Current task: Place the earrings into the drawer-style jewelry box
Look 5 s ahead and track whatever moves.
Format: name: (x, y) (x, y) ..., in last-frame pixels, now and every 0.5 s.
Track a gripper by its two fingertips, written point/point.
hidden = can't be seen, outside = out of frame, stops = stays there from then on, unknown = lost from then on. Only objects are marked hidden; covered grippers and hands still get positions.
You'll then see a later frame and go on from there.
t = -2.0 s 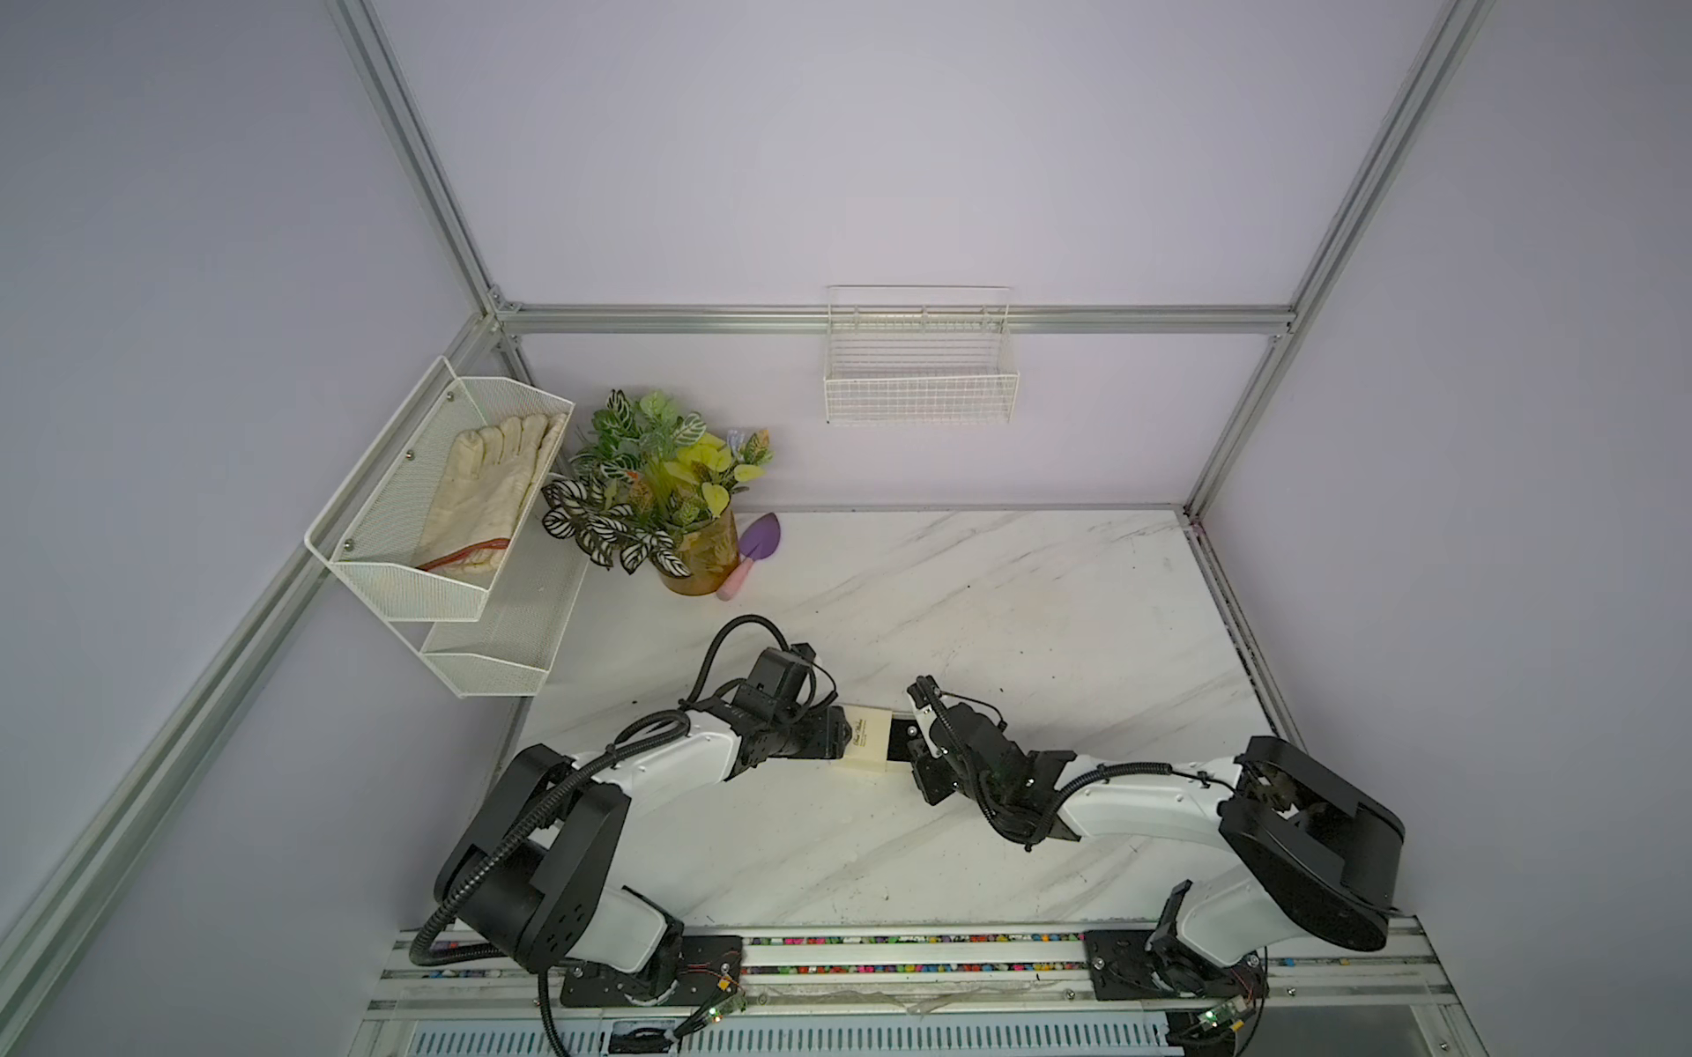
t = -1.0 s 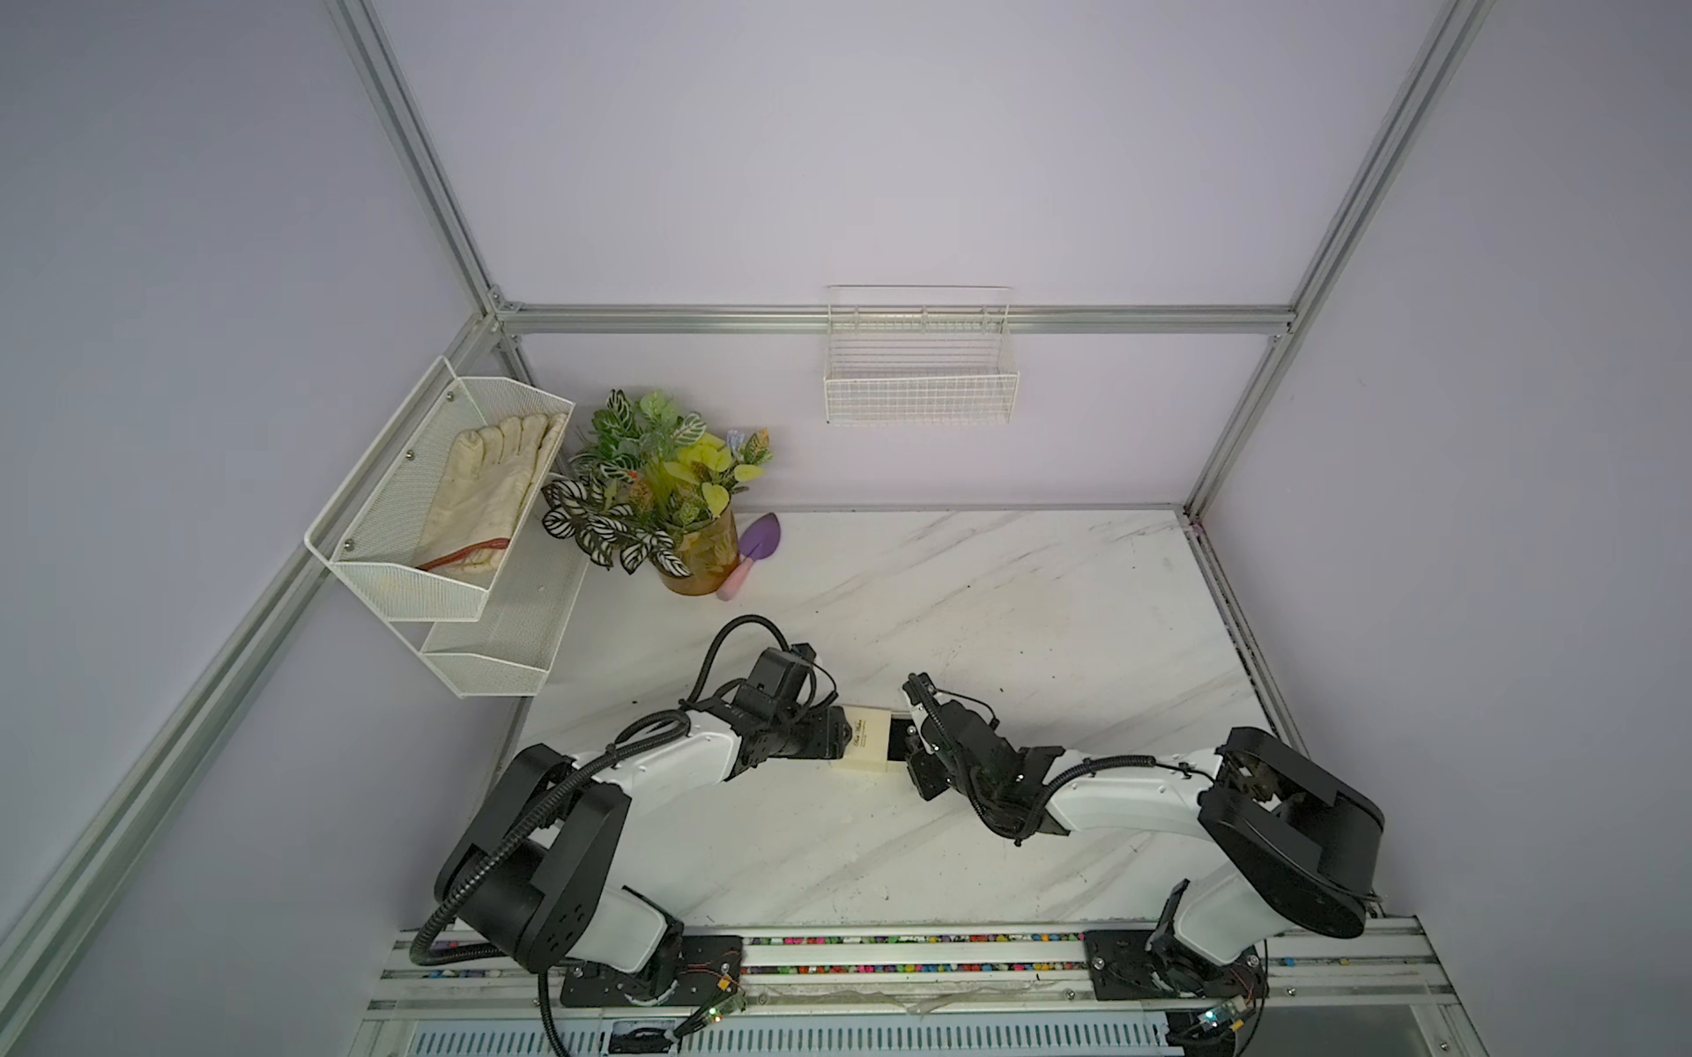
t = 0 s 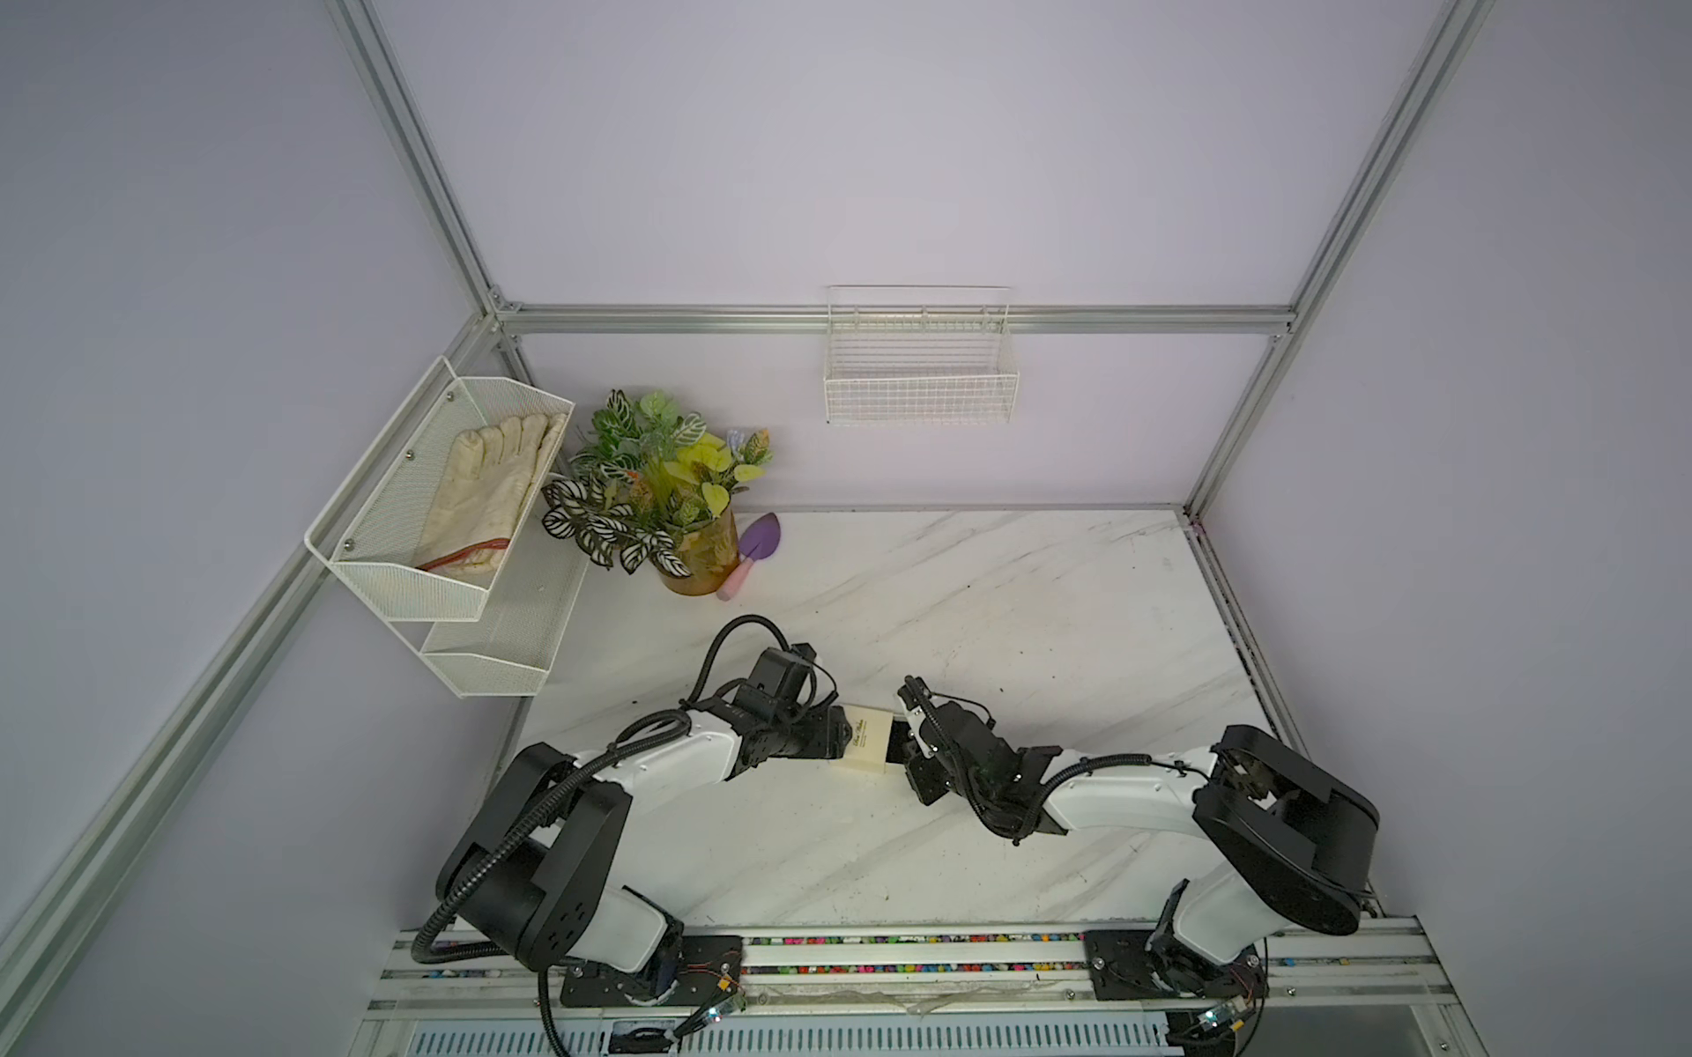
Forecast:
robot's left gripper: (811, 735)/(851, 734) (812, 733)/(851, 733) (813, 733)/(852, 733) (813, 733)/(852, 733) (813, 733)/(851, 733) (813, 733)/(851, 733) (814, 734)/(852, 734) (818, 722)/(856, 722) (827, 739)/(862, 737) (844, 741)/(867, 740) (846, 739)/(869, 738)
robot's right gripper: (904, 750)/(911, 745) (903, 760)/(909, 755) (902, 766)/(908, 761) (901, 767)/(911, 758) (899, 767)/(913, 756) (900, 747)/(912, 738) (947, 746)/(950, 746) (962, 752)/(966, 753) stops

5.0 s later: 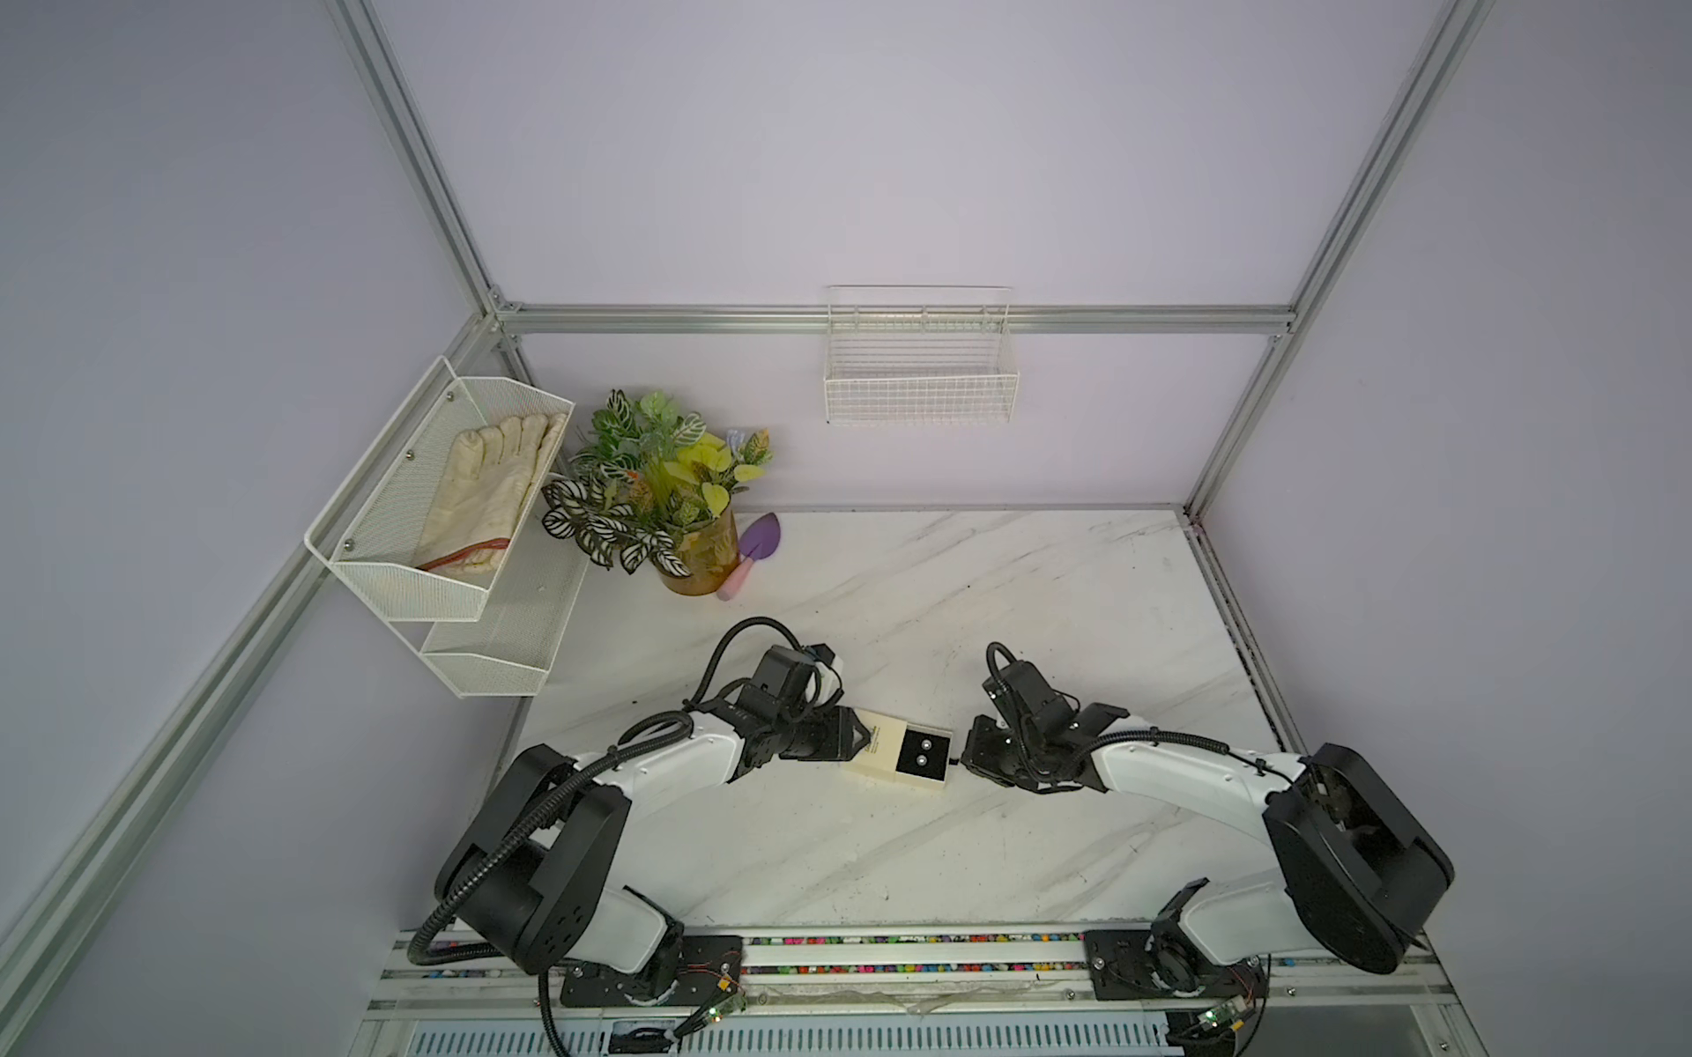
robot's left gripper: (846, 739)/(869, 738) (846, 742)/(868, 741) (845, 744)/(868, 743) (845, 744)/(867, 743) (845, 744)/(867, 743) (847, 746)/(868, 745) (849, 747)/(871, 746) (852, 748)/(874, 748) (854, 748)/(877, 748) (754, 672)/(821, 666) (626, 698)/(703, 675)
robot's right gripper: (961, 758)/(970, 762) (956, 750)/(964, 754) (957, 747)/(965, 750) (947, 751)/(955, 754) (944, 750)/(952, 754) (934, 745)/(942, 748) (926, 744)/(934, 748) (911, 742)/(919, 745) (912, 743)/(920, 745) (968, 686)/(991, 692) (1014, 647)/(1077, 658)

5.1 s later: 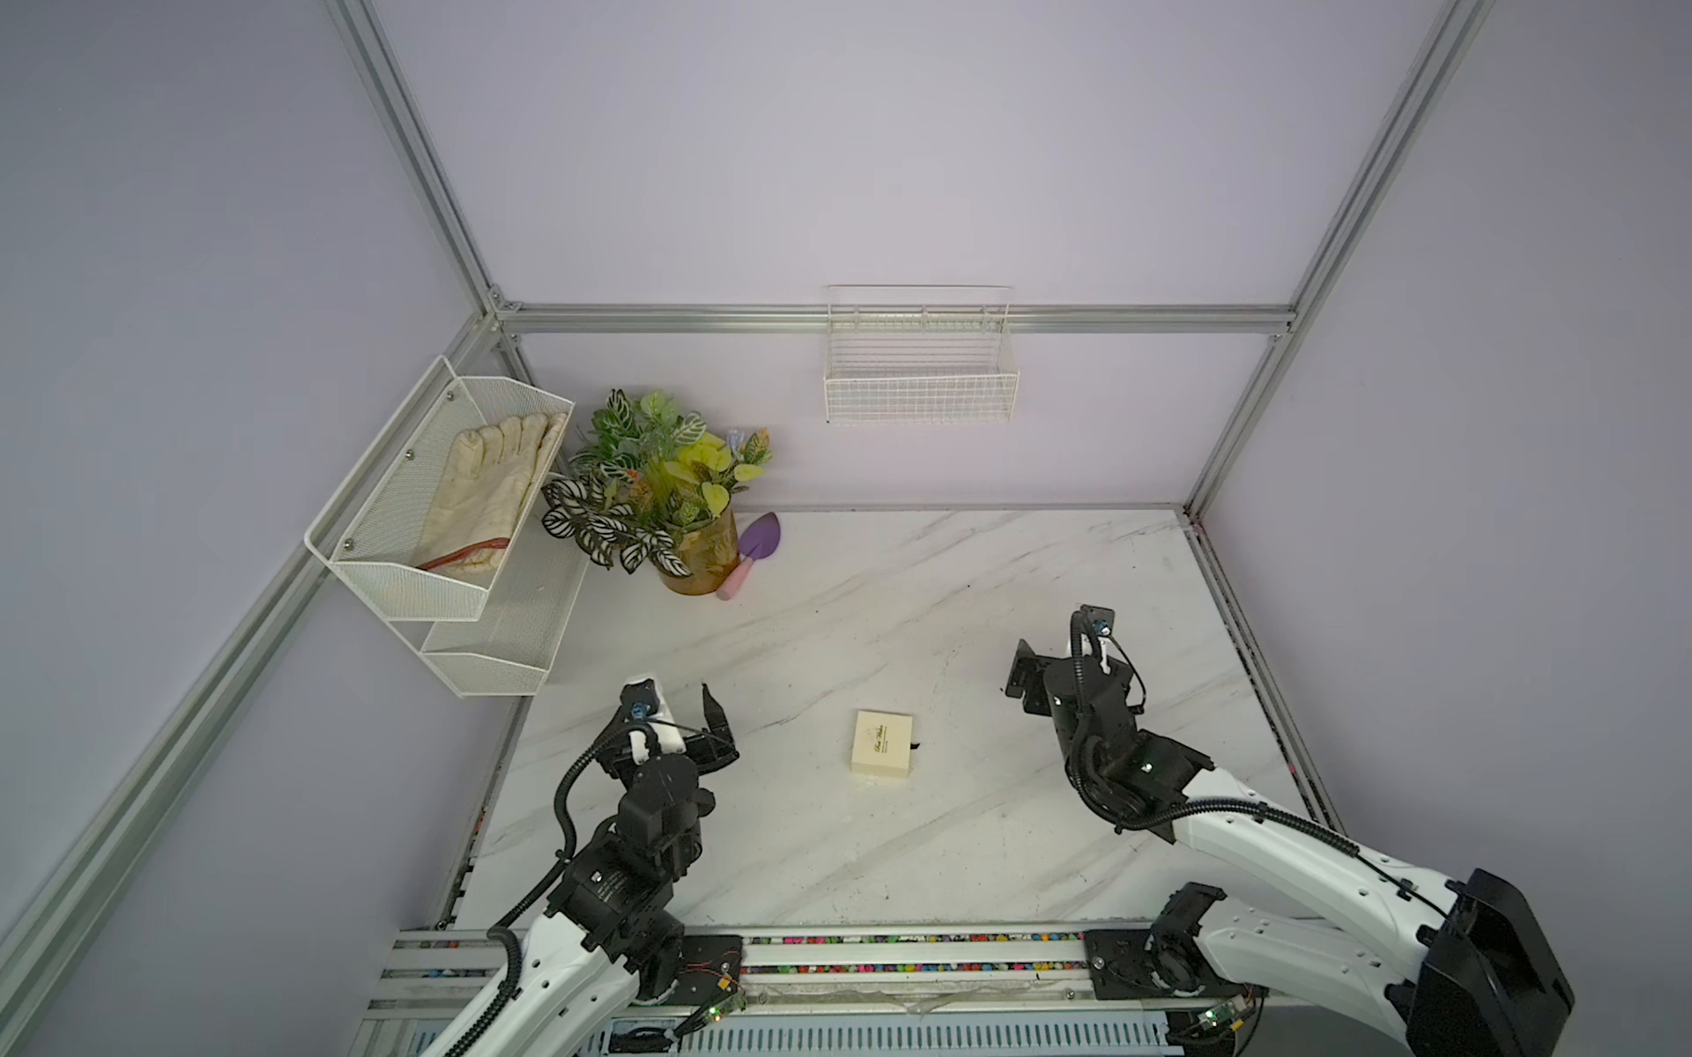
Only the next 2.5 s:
robot's left gripper: (629, 706)/(706, 688) (621, 694)/(696, 681) (630, 681)/(699, 673) (634, 648)/(700, 639) (635, 651)/(701, 643) unknown
robot's right gripper: (1022, 643)/(1090, 653) (1056, 638)/(1123, 646) (1061, 642)/(1123, 645) (1060, 627)/(1120, 630) (1065, 624)/(1124, 629) unknown

